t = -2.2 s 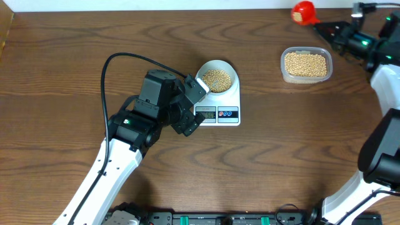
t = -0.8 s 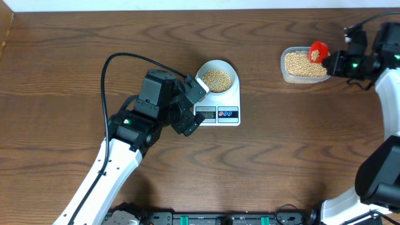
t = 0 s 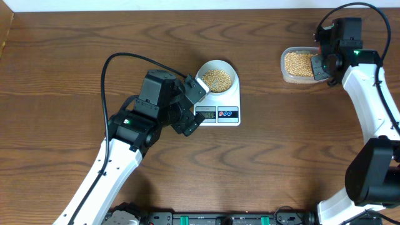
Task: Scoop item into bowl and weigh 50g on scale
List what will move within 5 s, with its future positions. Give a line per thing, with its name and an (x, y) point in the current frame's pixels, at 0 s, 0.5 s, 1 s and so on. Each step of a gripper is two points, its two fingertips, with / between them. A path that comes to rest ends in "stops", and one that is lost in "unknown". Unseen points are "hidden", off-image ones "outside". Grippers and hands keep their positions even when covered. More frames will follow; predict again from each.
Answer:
red measuring scoop: (321, 51) (317, 56) hidden (313, 67) (313, 70) (313, 73) stops
robot's right gripper: (325, 65)/(325, 65) (313, 61)/(313, 61) (312, 59)/(312, 59) (311, 61)/(311, 61) (306, 57)/(313, 71) (298, 63)/(318, 85) (299, 77)/(325, 94) (299, 78)/(330, 83) (303, 69)/(336, 71) stops

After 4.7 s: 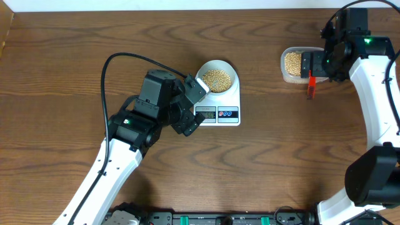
robot's left gripper: (185, 92)/(204, 114) (185, 92)/(204, 114) (184, 95)/(203, 117) (184, 97)/(202, 119) (181, 108)/(198, 130) (186, 102)/(205, 120) (185, 108)/(208, 117) (192, 120)/(215, 129) (190, 119)/(214, 125) stops

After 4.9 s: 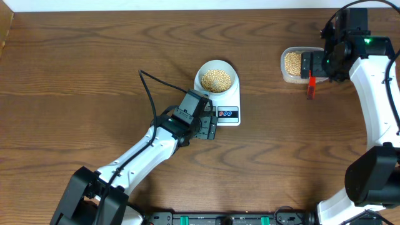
robot's left gripper: (190, 119)/(214, 124) (188, 108)/(212, 120) (144, 114)/(172, 121) (124, 119)/(152, 120) (116, 128)/(143, 125) (113, 127)/(142, 126) stops
robot's right gripper: (303, 70)/(336, 71) (303, 70)/(336, 71) (303, 70)/(336, 71) (302, 70)/(336, 71) (303, 70)/(336, 71) (302, 70)/(336, 71) (302, 70)/(336, 71) (302, 70)/(336, 71) (303, 70)/(336, 71) (298, 56)/(331, 56) (287, 61)/(321, 59)

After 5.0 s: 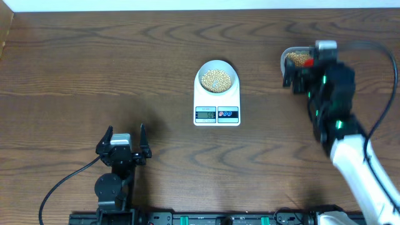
robot's right gripper: (287, 61)/(321, 59) (290, 107)/(324, 105) (297, 120)/(331, 119) (304, 125)/(340, 125) stops

